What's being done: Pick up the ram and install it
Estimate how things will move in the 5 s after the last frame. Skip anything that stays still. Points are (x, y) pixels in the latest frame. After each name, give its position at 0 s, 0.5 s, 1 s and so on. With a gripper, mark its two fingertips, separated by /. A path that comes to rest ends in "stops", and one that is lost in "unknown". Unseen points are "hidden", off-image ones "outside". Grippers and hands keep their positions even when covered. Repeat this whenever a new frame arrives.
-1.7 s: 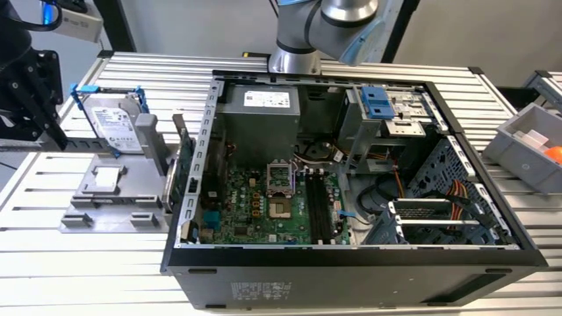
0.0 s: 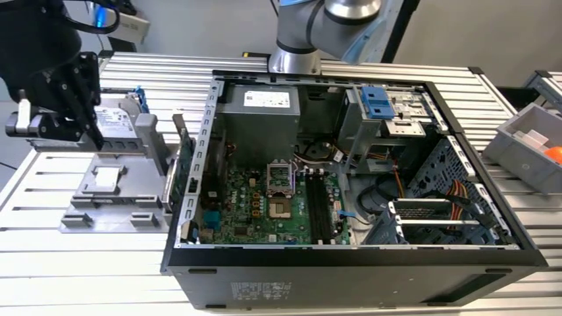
RAM stick: (86, 145) (100, 145) (114, 145) (128, 146) (141, 146) (153, 146) (166, 146) (178, 146) (193, 146) (206, 146) (218, 146)
gripper: (94, 145)/(94, 145) (107, 145)/(107, 145) (121, 145)/(121, 145) (134, 145)/(134, 145) (148, 145)/(148, 145) (161, 146)/(161, 146) (174, 146)/(174, 146) (187, 146)/(187, 146) (200, 146)/(200, 146) (213, 146)/(213, 146) (225, 147)/(225, 147)

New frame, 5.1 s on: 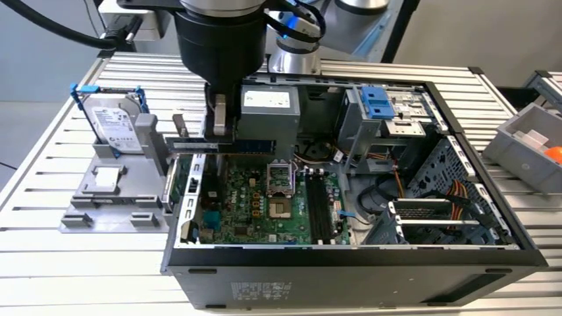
RAM stick: (220, 146) (229, 146) (237, 146) (242, 146) (243, 146) (249, 146) (255, 146) (261, 146) (268, 146) (275, 146) (281, 146)
gripper: (228, 147)/(228, 147) (236, 147)/(236, 147) (243, 147)/(243, 147) (251, 147)/(251, 147) (251, 147)/(251, 147) (253, 147)/(253, 147) (259, 147)/(259, 147) (268, 147)/(268, 147) (274, 147)/(274, 147) (280, 147)/(280, 147) (287, 148)/(287, 148)

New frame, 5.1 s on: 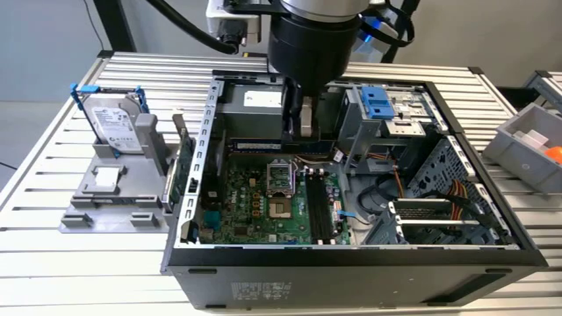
RAM stick: (283, 146) (291, 146) (303, 146) (315, 146) (326, 146) (333, 146) (339, 147) (345, 147) (350, 147) (354, 147) (359, 147)
gripper: (289, 148)/(289, 148) (295, 148)/(295, 148) (306, 148)/(306, 148) (319, 148)/(319, 148) (330, 148)/(330, 148) (338, 148)/(338, 148) (344, 148)/(344, 148) (349, 149)/(349, 149) (354, 149)/(354, 149) (359, 149)/(359, 149) (363, 149)/(363, 149)

